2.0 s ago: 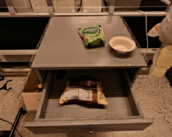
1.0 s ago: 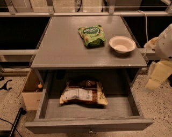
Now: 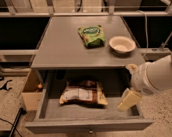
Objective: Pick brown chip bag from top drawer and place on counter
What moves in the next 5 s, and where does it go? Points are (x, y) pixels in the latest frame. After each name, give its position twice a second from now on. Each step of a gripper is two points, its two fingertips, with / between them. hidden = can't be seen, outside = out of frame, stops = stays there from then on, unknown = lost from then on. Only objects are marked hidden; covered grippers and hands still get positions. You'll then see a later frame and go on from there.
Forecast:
robot gripper: (120, 110)/(127, 67) (118, 110)/(126, 67) (114, 108)/(123, 68) (108, 107)/(117, 70) (102, 106)/(110, 73) (96, 105)/(103, 76) (90, 105)/(97, 78) (88, 106)/(95, 77) (86, 105)/(93, 78) (85, 104)/(91, 79) (84, 103)/(91, 80)

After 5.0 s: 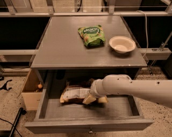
brown chip bag: (84, 91) (83, 91) (83, 91) (83, 91) (84, 91) (86, 92) (88, 92) (87, 90) (87, 81) (86, 70) (83, 61)
robot gripper: (84, 103)/(91, 80) (84, 100)/(90, 82) (84, 98)/(90, 85) (85, 97)/(89, 86) (86, 96)/(90, 86) (88, 97)/(91, 86) (90, 97)/(94, 85) (90, 96)/(93, 84) (90, 86)/(93, 74) (89, 74)/(92, 62) (86, 64)/(89, 53)

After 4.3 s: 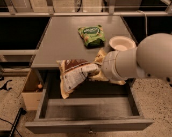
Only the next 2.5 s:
brown chip bag: (87, 73) (84, 64) (81, 54) (78, 48) stops
robot gripper: (90, 78)/(93, 65) (87, 68)/(90, 56) (84, 58)/(87, 47) (80, 51)/(84, 41) stops

